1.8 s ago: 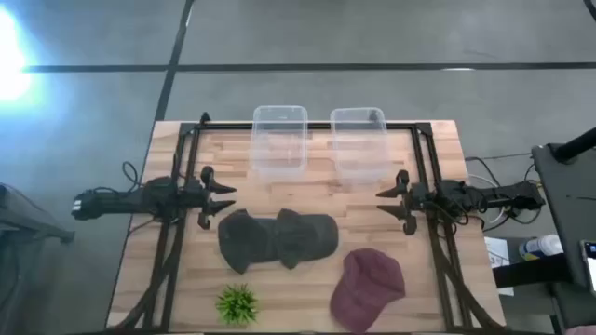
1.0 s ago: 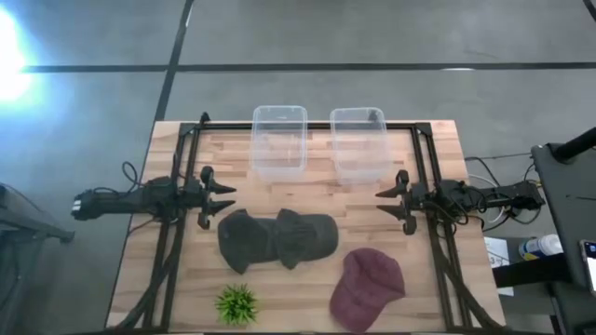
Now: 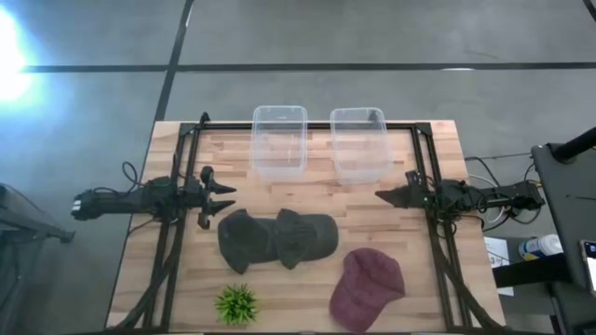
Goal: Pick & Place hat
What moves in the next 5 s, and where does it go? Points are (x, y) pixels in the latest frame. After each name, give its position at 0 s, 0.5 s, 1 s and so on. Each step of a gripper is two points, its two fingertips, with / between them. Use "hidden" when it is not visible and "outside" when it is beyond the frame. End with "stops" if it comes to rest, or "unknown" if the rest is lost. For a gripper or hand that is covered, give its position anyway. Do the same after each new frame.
maroon cap: (367, 288) (367, 288) (367, 288) (367, 288) (367, 288) (367, 288) (400, 262) stops
robot's right gripper: (377, 193)/(375, 193) (382, 187)/(378, 189) (367, 233)/(369, 229) (348, 289)/(353, 280) (341, 318)/(347, 308) (344, 329)/(352, 322) (374, 289)/(384, 286) (354, 304)/(364, 300) (356, 308)/(366, 305) (303, 308)/(312, 305) (339, 251)/(348, 251)

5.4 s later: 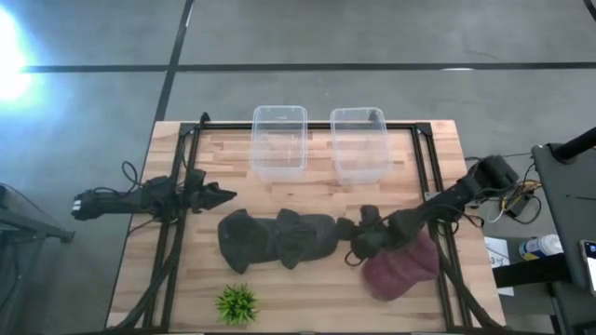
black cap: (304, 237) (304, 236) (291, 238) (273, 241) (261, 240) (291, 189) (348, 140) (362, 142) (355, 151) stops
black cap: (250, 240) (250, 240) (243, 241) (228, 244) (215, 247) (217, 247) (217, 247) (217, 247) (217, 247) (217, 247) (223, 249)
robot's left gripper: (236, 194)/(233, 196) (236, 193)/(233, 195) (236, 190)/(234, 192) (236, 190)/(234, 192) (233, 192)/(230, 195) (236, 191)/(233, 195) (238, 192)/(236, 196) (239, 195)/(237, 199) (236, 214)/(234, 218) (209, 235)/(208, 239) (205, 259)/(206, 262)
robot's right gripper: (342, 232)/(349, 233) (334, 232)/(339, 232) (319, 229)/(323, 229) (290, 236)/(294, 235) (286, 230)/(286, 229) (316, 204)/(316, 204) (375, 144)/(375, 144) (363, 158)/(363, 158) (354, 151)/(365, 147) (326, 206)/(334, 196) (294, 250)/(303, 245)

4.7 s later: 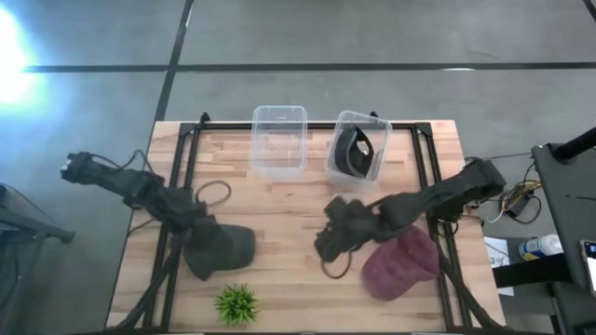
black cap: (217, 247) (227, 250) (235, 252) (253, 243) (275, 228) (317, 185) (358, 143) (381, 122) (377, 132) (372, 143) (370, 151)
robot's left gripper: (205, 248)/(204, 252) (217, 256)/(218, 259) (227, 257)/(228, 259) (240, 259)/(240, 262) (244, 244)/(243, 248) (248, 222)/(248, 226) (256, 226)/(257, 231) stops
robot's right gripper: (318, 233)/(326, 224) (280, 248)/(289, 244) (261, 256)/(269, 254) (252, 250)/(256, 249) (293, 222)/(293, 222) (363, 139)/(363, 139) (382, 128)/(382, 128) (371, 126)/(371, 126) (353, 147)/(353, 147) (375, 159)/(375, 159) (367, 148)/(374, 150)

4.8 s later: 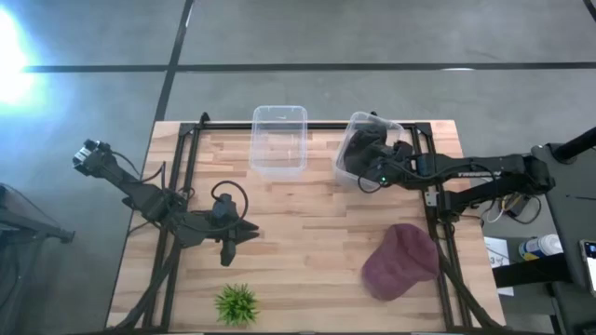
maroon cap: (401, 262) (401, 262) (401, 262) (400, 261) (393, 260) (357, 238) (318, 216) (308, 210) stops
robot's left gripper: (256, 227)/(257, 232) (256, 227)/(257, 232) (257, 226)/(257, 231) (257, 230)/(258, 235) (257, 235)/(258, 240) (253, 235)/(254, 240) (253, 241)/(254, 244) (257, 223)/(259, 223) (256, 219)/(260, 219) (259, 215)/(264, 215) (267, 215)/(272, 215)
robot's right gripper: (371, 159)/(375, 161) (372, 154)/(382, 154) (374, 250)/(383, 245) (373, 291)/(383, 286) (396, 278)/(407, 277) (336, 260)/(345, 259) (292, 217)/(299, 216) (307, 227)/(316, 227) (290, 242)/(298, 242) (308, 221)/(317, 220) (300, 231)/(308, 229)

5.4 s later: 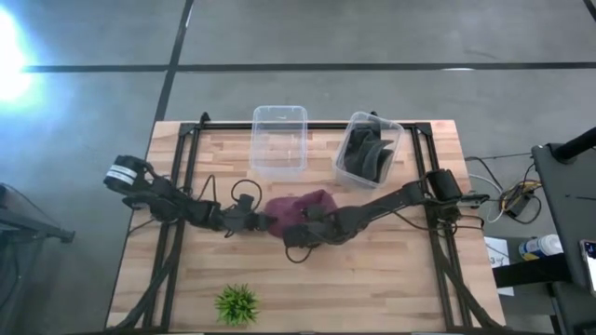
maroon cap: (302, 215) (298, 215) (294, 196) (285, 172) (276, 147) stops
robot's left gripper: (275, 218)/(280, 219) (279, 218)/(279, 218) (261, 200)/(261, 200) (234, 148)/(234, 148) (259, 133)/(259, 133) (268, 131)/(269, 132) (254, 127)/(259, 131) (254, 165)/(252, 174) (249, 182)/(246, 191) (239, 181)/(236, 189) (239, 186)/(237, 198)
robot's right gripper: (293, 234)/(301, 232) (285, 235)/(293, 232) (313, 219)/(318, 212) (321, 204)/(327, 197) (323, 204)/(330, 199) (324, 207)/(330, 201) (326, 208)/(333, 202) (325, 225)/(328, 216) (342, 211)/(342, 203) (356, 212)/(356, 204) (359, 218)/(360, 210)

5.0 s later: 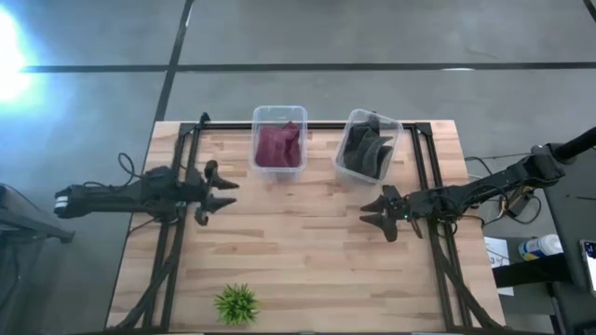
robot's right gripper: (359, 218)/(360, 210) (362, 220)/(362, 212) (362, 220)/(363, 212) (362, 220)/(363, 212) (372, 219)/(369, 209) (380, 222)/(376, 212) stops

